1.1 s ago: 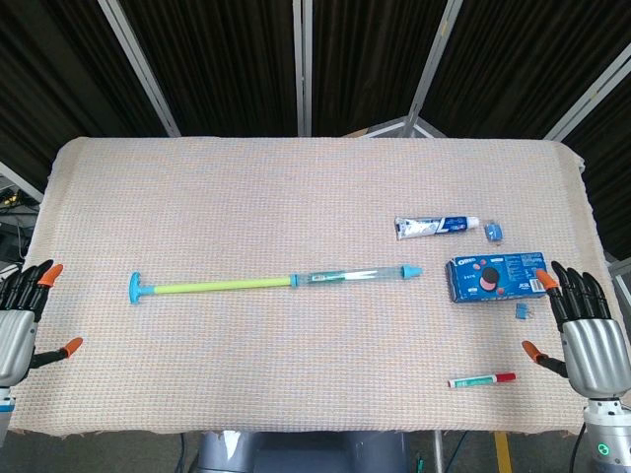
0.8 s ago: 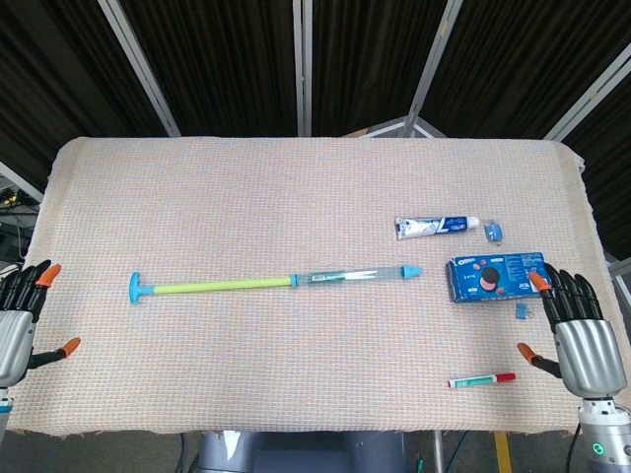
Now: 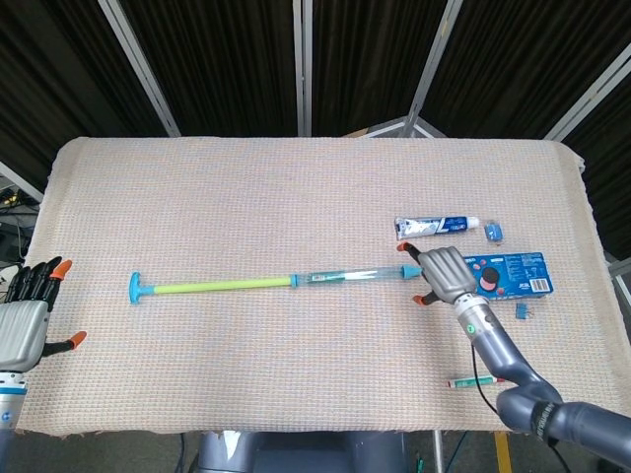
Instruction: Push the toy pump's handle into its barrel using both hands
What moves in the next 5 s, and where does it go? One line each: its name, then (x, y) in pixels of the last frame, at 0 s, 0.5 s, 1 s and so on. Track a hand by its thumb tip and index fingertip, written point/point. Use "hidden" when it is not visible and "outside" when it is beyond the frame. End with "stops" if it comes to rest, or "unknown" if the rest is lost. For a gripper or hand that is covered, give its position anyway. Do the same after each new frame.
green and blue toy pump: (276, 281) (276, 281) (276, 281) (275, 282) (279, 288) (282, 293) (281, 295) (282, 296) (283, 294) (285, 290) (291, 288)
left hand: (85, 333)/(70, 262) (85, 332)/(70, 261) (86, 332)/(71, 261) (88, 333)/(76, 263) (125, 319)/(129, 272) (149, 301)/(153, 277) (153, 305)/(157, 285) (154, 306)/(158, 291) (165, 302)/(168, 289) (181, 295)/(185, 282) (210, 294)/(214, 282)
right hand: (414, 298)/(398, 248) (391, 293)/(380, 259) (384, 290)/(377, 262) (381, 285)/(377, 267) (385, 294)/(384, 277) (389, 300)/(387, 283) (387, 301)/(385, 285) (388, 301)/(386, 285) (383, 300)/(381, 284) (374, 299)/(371, 282) (362, 298)/(359, 282)

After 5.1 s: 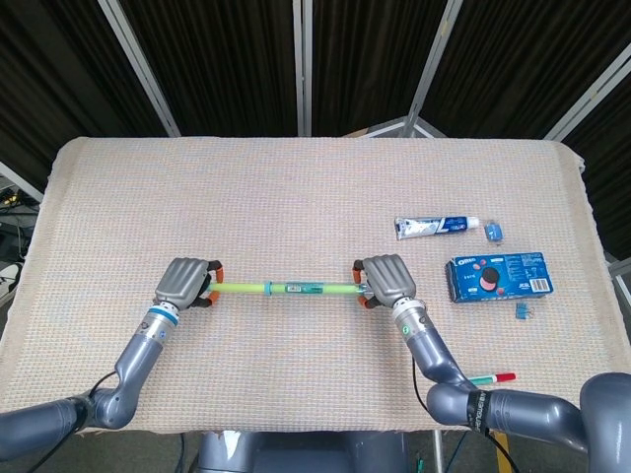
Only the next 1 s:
green and blue toy pump: (293, 288) (299, 290) (304, 295)
left hand: (216, 294)/(220, 282) (236, 296)/(240, 284) (221, 303)/(229, 240)
right hand: (360, 298)/(357, 282) (353, 300)/(349, 283) (365, 307)/(351, 246)

